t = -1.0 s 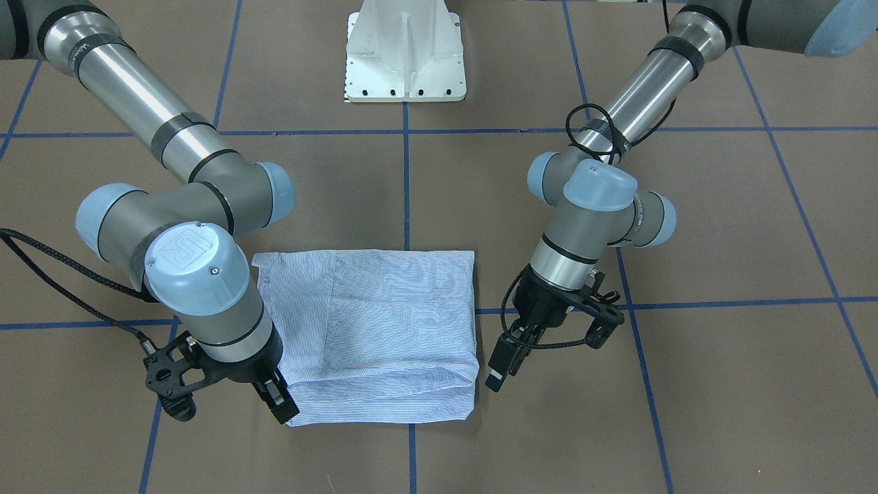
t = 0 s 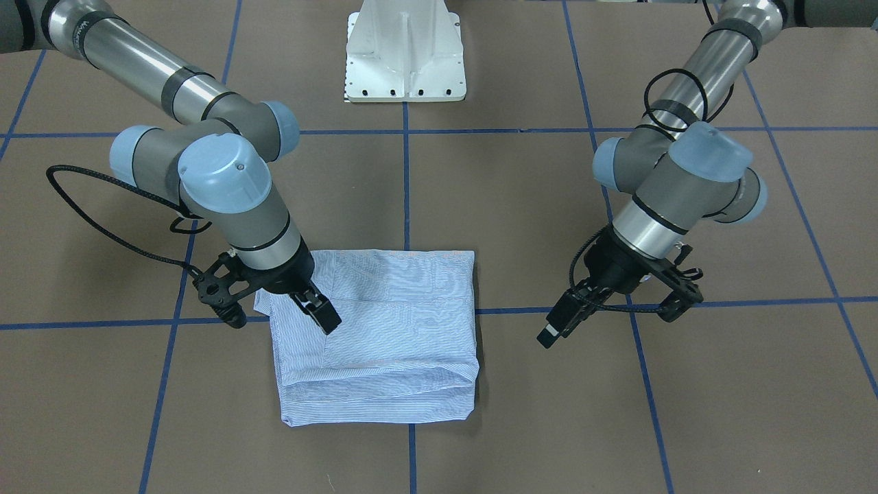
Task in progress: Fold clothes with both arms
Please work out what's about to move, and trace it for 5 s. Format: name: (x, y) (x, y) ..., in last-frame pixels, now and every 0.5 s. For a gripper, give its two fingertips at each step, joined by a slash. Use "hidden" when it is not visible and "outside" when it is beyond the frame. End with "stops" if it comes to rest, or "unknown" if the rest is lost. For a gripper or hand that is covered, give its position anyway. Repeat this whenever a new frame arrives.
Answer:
robot's left gripper: (559, 335)/(542, 344) (627, 315)/(608, 318) (719, 276)/(694, 269) (797, 242)/(765, 229) (834, 224)/(785, 207) (864, 193)/(811, 175) outside/(853, 157) outside/(864, 156) outside/(870, 157) outside/(876, 155) outside
robot's right gripper: (330, 331)/(297, 297) (327, 295)/(293, 267) (261, 271)/(222, 251) (163, 252)/(114, 243) (35, 226)/outside outside outside outside outside outside outside

